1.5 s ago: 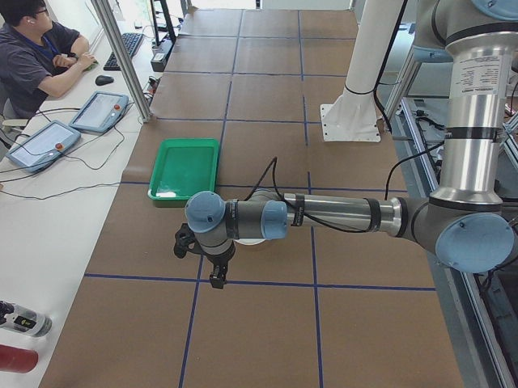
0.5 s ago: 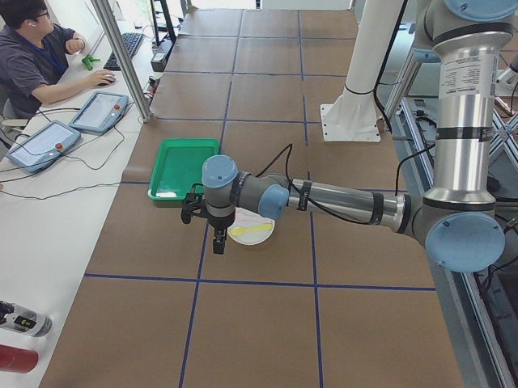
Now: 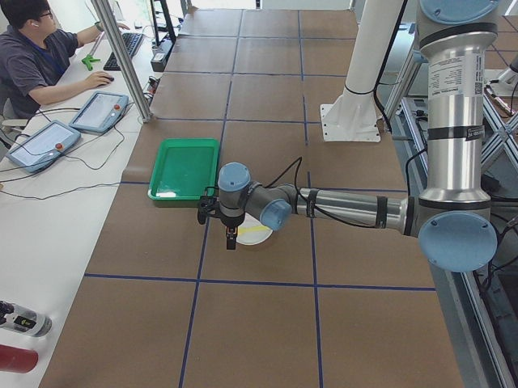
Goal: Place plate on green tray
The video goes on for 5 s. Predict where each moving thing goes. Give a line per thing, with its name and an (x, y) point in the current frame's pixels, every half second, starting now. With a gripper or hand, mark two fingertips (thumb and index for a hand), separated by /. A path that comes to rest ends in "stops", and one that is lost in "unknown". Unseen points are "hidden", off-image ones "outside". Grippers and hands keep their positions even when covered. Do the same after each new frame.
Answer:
white plate: (251, 226) (251, 226) (251, 226) (251, 226) (251, 226) (250, 223) (242, 208) (234, 193) (218, 179) (194, 167) (188, 166)
yellow plastic spoon: (251, 230) (251, 230) (251, 230) (251, 230) (251, 230) (250, 227) (243, 212) (235, 197) (220, 183) (195, 171) (190, 170)
robot gripper: (231, 250)/(231, 242) (238, 251)/(239, 243) (246, 252)/(247, 244) (251, 253)/(252, 245) (251, 253)/(252, 245) (248, 251)/(249, 244) (237, 241)/(238, 235) (226, 231)/(227, 225) (208, 217)/(209, 212) (182, 198)/(183, 193) (180, 191)/(181, 187)

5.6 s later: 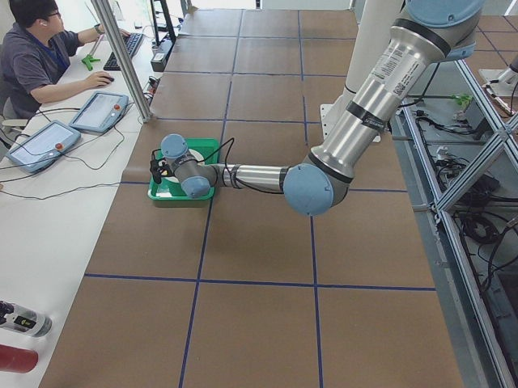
robot gripper: (180, 185)/(181, 180) (182, 186)/(184, 181) (184, 186)/(186, 182) (184, 186)/(186, 180) (183, 186)/(184, 179) (188, 217)/(190, 210) (193, 248)/(197, 240) (216, 290)/(219, 283) (225, 294)/(228, 287) (235, 298)/(236, 290) (239, 300)/(240, 292)
human hand on the left: (121, 35)/(130, 35) (121, 35)/(130, 35) (121, 35)/(130, 35) (121, 35)/(130, 35) (119, 35)/(128, 34) (91, 31)/(94, 28) (63, 28)/(61, 22) (50, 30)/(46, 24) (54, 31)/(49, 24) (58, 31)/(53, 24) (59, 32)/(54, 24)

